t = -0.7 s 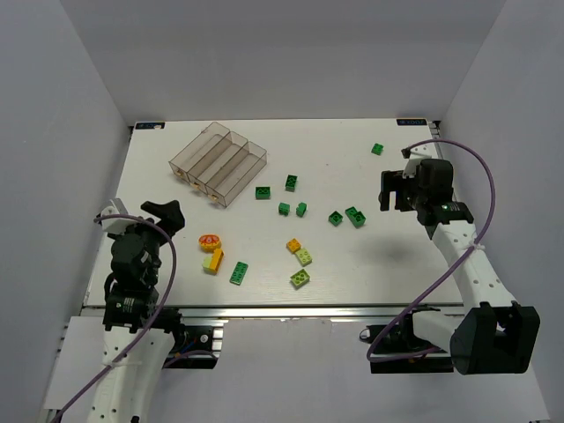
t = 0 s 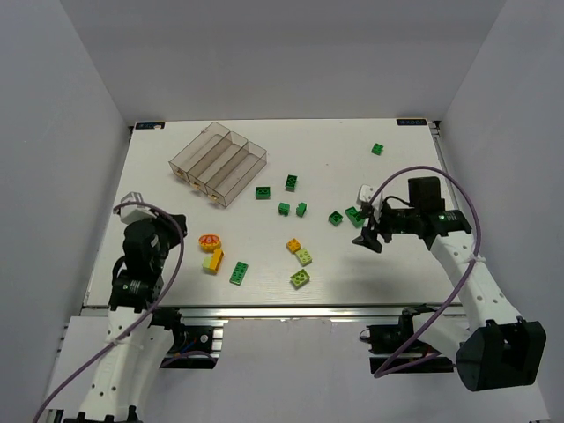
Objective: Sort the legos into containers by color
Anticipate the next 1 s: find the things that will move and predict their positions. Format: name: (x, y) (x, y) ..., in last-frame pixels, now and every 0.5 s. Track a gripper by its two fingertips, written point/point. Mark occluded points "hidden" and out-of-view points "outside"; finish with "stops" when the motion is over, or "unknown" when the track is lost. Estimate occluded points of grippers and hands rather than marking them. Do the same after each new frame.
robot's left gripper: (180, 218)/(183, 215) (187, 250)/(206, 234) (194, 252)/(216, 235)
robot's right gripper: (351, 240)/(357, 217) (335, 254)/(340, 230) (334, 255)/(340, 229)

